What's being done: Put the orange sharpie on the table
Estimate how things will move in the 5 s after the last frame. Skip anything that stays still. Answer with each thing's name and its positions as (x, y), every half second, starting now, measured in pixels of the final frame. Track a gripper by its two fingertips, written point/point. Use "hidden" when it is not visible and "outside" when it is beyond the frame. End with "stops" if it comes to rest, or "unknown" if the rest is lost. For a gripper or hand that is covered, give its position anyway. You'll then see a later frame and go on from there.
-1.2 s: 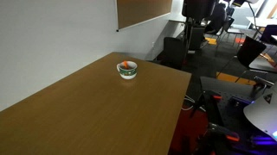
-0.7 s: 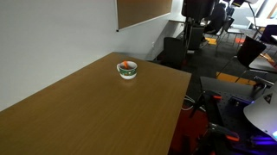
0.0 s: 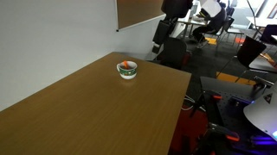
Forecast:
gripper: (162, 43)/(154, 52) (149, 36)/(136, 42) (141, 37)/(128, 42) (135, 41)/(124, 46) (135, 44)/(124, 49) (135, 46)/(124, 51) (136, 51)/(124, 56) (135, 57)/(123, 61) (133, 61)/(122, 64) (131, 62)/(122, 64) (127, 63)/(124, 64)

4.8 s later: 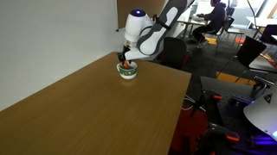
orange sharpie marker: (127, 69) (127, 69) (127, 68) (127, 63) (124, 59) (120, 65) (123, 82) (126, 98) (125, 112) (124, 115) (126, 111)
gripper: (129, 63)/(123, 64) (126, 63)/(124, 64) (127, 61)/(124, 62) (126, 55)/(123, 56) (124, 50)/(121, 50) (117, 54)/(114, 55) (118, 72)/(115, 74) (117, 90)/(115, 93) (118, 105)/(116, 109) (116, 100)/(109, 112) (115, 87)/(105, 101)

